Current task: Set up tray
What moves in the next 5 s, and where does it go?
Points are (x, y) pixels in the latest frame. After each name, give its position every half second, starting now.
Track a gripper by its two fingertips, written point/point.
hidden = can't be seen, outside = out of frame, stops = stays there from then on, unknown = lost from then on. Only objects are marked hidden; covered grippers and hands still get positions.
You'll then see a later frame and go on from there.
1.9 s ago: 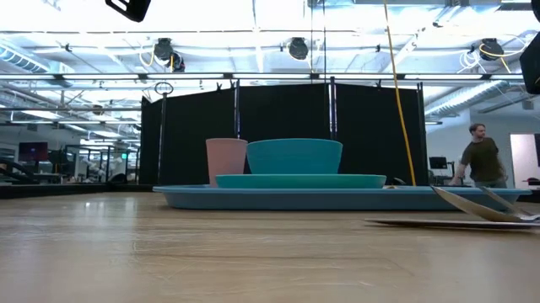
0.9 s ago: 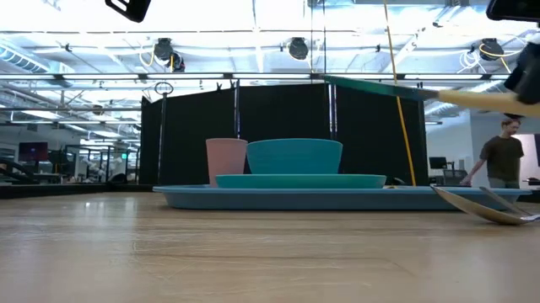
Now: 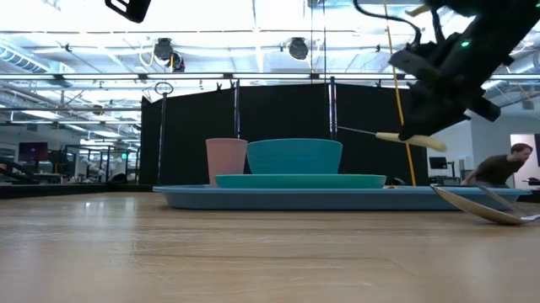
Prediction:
knife with cream handle: (392, 137) (394, 160) (396, 183) (398, 188) hidden hidden hidden hidden hidden hidden hidden
right gripper: (402, 140)/(404, 135) (400, 162)/(405, 159) (398, 185)/(406, 184) (392, 189)/(402, 188) (386, 190)/(404, 189) (385, 191)/(401, 190) (386, 191)/(398, 190) (386, 191)/(398, 190) (383, 188)/(410, 188) (393, 177)/(417, 181) (405, 137)/(416, 137)

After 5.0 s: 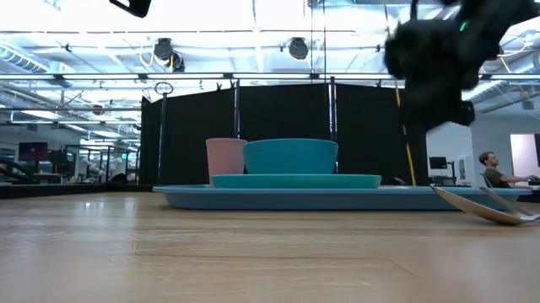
right gripper: (405, 137)/(416, 137) (427, 98)/(440, 104) (505, 141)/(491, 125) outside outside outside outside outside outside outside outside

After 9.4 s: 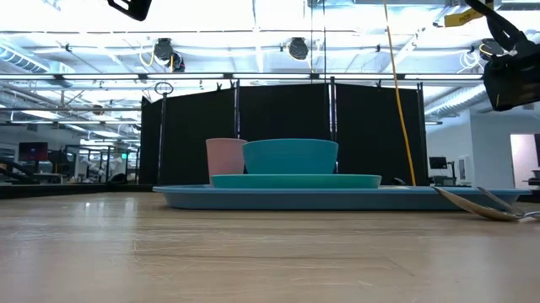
spoon with orange handle: (492, 213) (490, 213) (489, 213) (487, 213) (486, 213) (484, 214) (484, 214) (482, 214) (477, 209) (476, 192) (470, 164)
right gripper: outside outside outside outside outside outside outside outside outside (533, 197)/(531, 191) (503, 171)/(498, 165)

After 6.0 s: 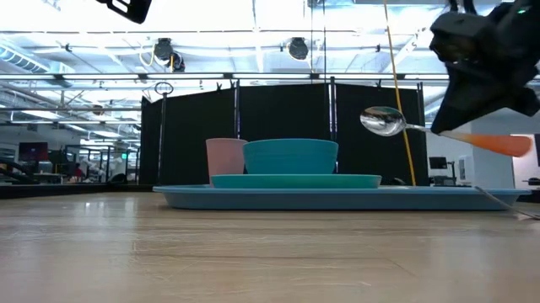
spoon with orange handle: (445, 133) (418, 148) (408, 166) (404, 170) (400, 175) (397, 180) (395, 180) (393, 177) (392, 178) (385, 184) (379, 186)
blue tray: (341, 198) (341, 198) (341, 198) (340, 198) (338, 198) (336, 198) (334, 198) (331, 198) (329, 198) (324, 198) (319, 198)
teal plate: (296, 182) (296, 182) (296, 182) (296, 182) (294, 182) (292, 182) (291, 182) (288, 182) (286, 182) (283, 182) (278, 182)
turquoise bowl: (290, 159) (290, 159) (290, 159) (290, 159) (288, 159) (286, 159) (285, 159) (282, 159) (281, 159) (277, 159) (273, 159)
pink cup: (226, 164) (226, 164) (226, 164) (226, 164) (224, 164) (223, 164) (222, 164) (221, 164) (220, 164) (217, 164) (215, 164)
right gripper: (434, 133)/(435, 129) (412, 147)/(415, 145) (403, 164)/(407, 166) (399, 168)/(404, 169) (396, 173)/(401, 174) (392, 178)/(398, 179) (391, 178)/(397, 179) (389, 176)/(396, 177) (388, 173)/(397, 175) (381, 161)/(388, 172) (377, 141)/(380, 150)

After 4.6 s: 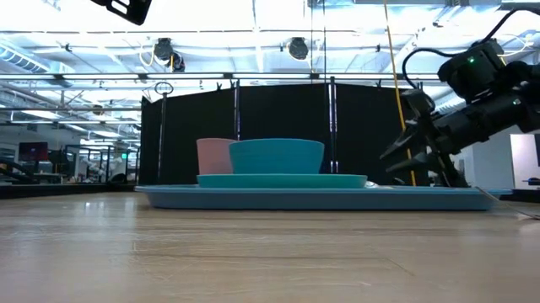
right gripper: (380, 158)/(386, 171) (376, 136)/(379, 145) (386, 119)/(391, 123) (401, 126)/(406, 127) (445, 104)/(451, 100) (512, 123)/(523, 120) outside outside outside outside outside

